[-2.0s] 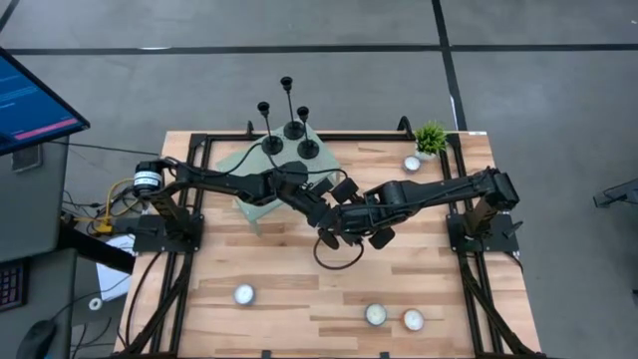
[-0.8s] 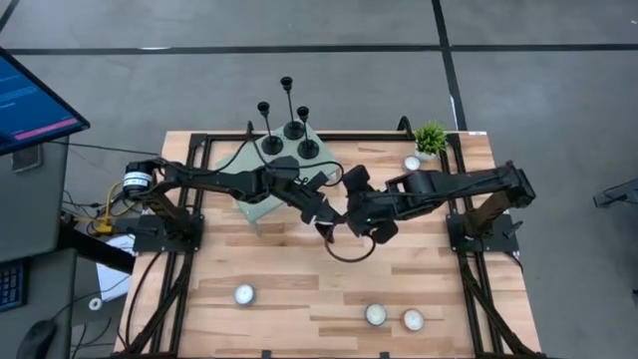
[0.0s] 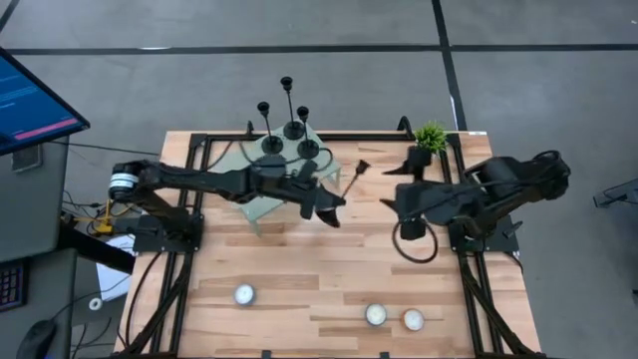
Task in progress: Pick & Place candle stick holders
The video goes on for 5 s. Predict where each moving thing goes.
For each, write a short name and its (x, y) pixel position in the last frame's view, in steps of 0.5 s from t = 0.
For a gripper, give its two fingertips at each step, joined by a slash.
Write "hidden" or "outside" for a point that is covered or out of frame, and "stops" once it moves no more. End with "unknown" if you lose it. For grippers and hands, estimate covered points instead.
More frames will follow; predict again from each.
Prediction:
black candlestick holder: (344, 193) (300, 169) (270, 167) (271, 163) (274, 161) (279, 161) (281, 162) (279, 168) (276, 175) (278, 174) (279, 168)
left gripper: (346, 200)/(344, 204) (303, 173)/(302, 177) (273, 170)/(274, 174) (274, 165)/(275, 169) (277, 163)/(278, 167) (282, 163)/(283, 167) (284, 163)/(285, 168) (284, 165)/(285, 175) (281, 168)/(283, 184) (278, 169)/(283, 182) (280, 165)/(284, 173)
right gripper: (382, 173)/(380, 199) (398, 157)/(389, 182) (401, 154)/(391, 178) (401, 152)/(391, 177) (402, 150)/(391, 174) (402, 147)/(391, 171) (402, 147)/(391, 171) stops

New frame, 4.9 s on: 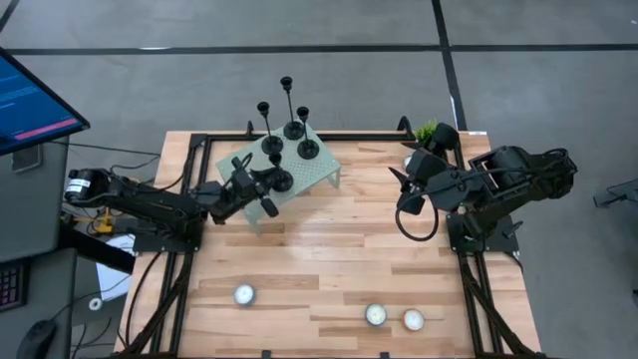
black candlestick holder: (279, 172) (280, 157) stops
left gripper: (280, 169)/(285, 177) (280, 154)/(283, 160) (282, 154)/(284, 159) (282, 153)/(287, 160) (278, 151)/(287, 166) (266, 151)/(279, 171) (254, 153)/(270, 169) (250, 156)/(266, 172) (247, 154)/(263, 170) stops
right gripper: (400, 143)/(388, 167) (400, 143)/(388, 167) (400, 143)/(388, 167) (400, 143)/(388, 167) (406, 140)/(393, 162) (412, 141)/(398, 160) (415, 151)/(406, 170) (415, 155)/(410, 177) (413, 154)/(409, 174) (411, 157)/(407, 176) (412, 159)/(408, 178)

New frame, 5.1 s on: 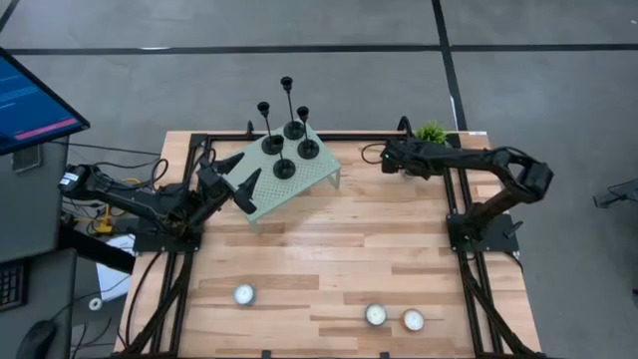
white candle in metal tin: (410, 171) hidden hidden hidden hidden hidden hidden hidden (321, 279) stops
left gripper: (245, 153)/(261, 168) (244, 153)/(261, 168) (243, 164)/(258, 179) (241, 175)/(255, 190) (255, 208)/(265, 227) (269, 242)/(275, 264) (281, 270)/(284, 294) (288, 276)/(290, 299) (295, 280)/(297, 302) (307, 275)/(307, 298) (319, 269)/(317, 294)
right gripper: (412, 160)/(408, 178) (408, 161)/(404, 178) (389, 178)/(387, 196) (371, 194)/(370, 213) (357, 218)/(357, 237) (343, 241)/(344, 261) (331, 261)/(333, 281) (324, 266)/(328, 286) (324, 269)/(329, 290) (352, 265)/(353, 292) (380, 261)/(376, 293)

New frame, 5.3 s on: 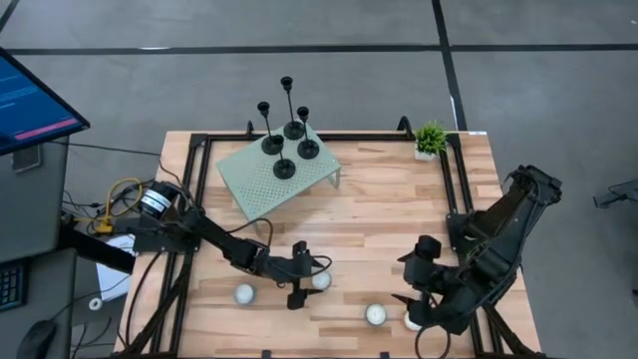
white candle in metal tin: (321, 280) (321, 280) (321, 280) (322, 280) (322, 281) (322, 281) (321, 283) (322, 281) (325, 276) (327, 270) (328, 269)

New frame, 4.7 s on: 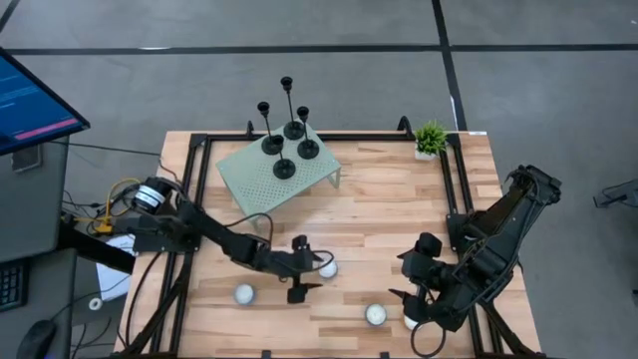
left gripper: (325, 260)/(323, 285) (330, 253)/(329, 278) (330, 258)/(330, 282) (331, 258)/(332, 278) (332, 258)/(334, 273) (333, 264)/(330, 286) (327, 258)/(325, 280) (335, 254)/(333, 279) (342, 250)/(340, 278) (344, 253)/(342, 281) (343, 256)/(341, 282)
right gripper: (396, 256)/(389, 290) (396, 256)/(389, 290) (398, 257)/(388, 289) (398, 257)/(388, 289) (398, 256)/(388, 288) (391, 251)/(380, 281) stops

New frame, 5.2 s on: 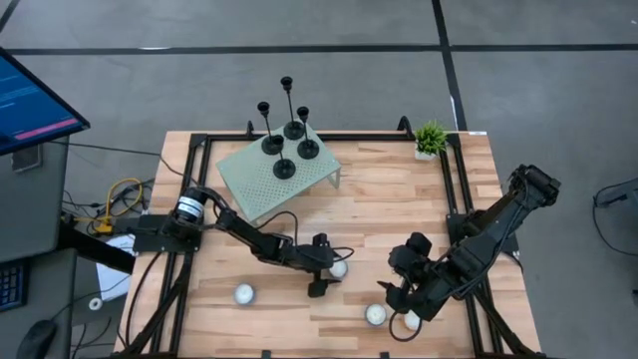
white candle in metal tin: (338, 269) (339, 267) (321, 242) (290, 206) (259, 170) (247, 156) stops
left gripper: (343, 257)/(341, 281) (343, 255)/(344, 277) (323, 229)/(327, 254) (291, 195)/(298, 215) (258, 160)/(269, 176) (245, 147)/(258, 161) (245, 148)/(259, 163) (243, 147)/(258, 163) (241, 154)/(257, 176) (252, 208)/(262, 244) (266, 284)/(270, 304)
right gripper: (388, 254)/(377, 282) (388, 254)/(377, 282) (389, 252)/(378, 280) (387, 250)/(376, 277) (385, 247)/(374, 274) (384, 246)/(374, 272) (384, 246)/(374, 272) (384, 248)/(375, 274) (384, 248)/(375, 274) (389, 256)/(382, 280) (410, 284)/(410, 304)

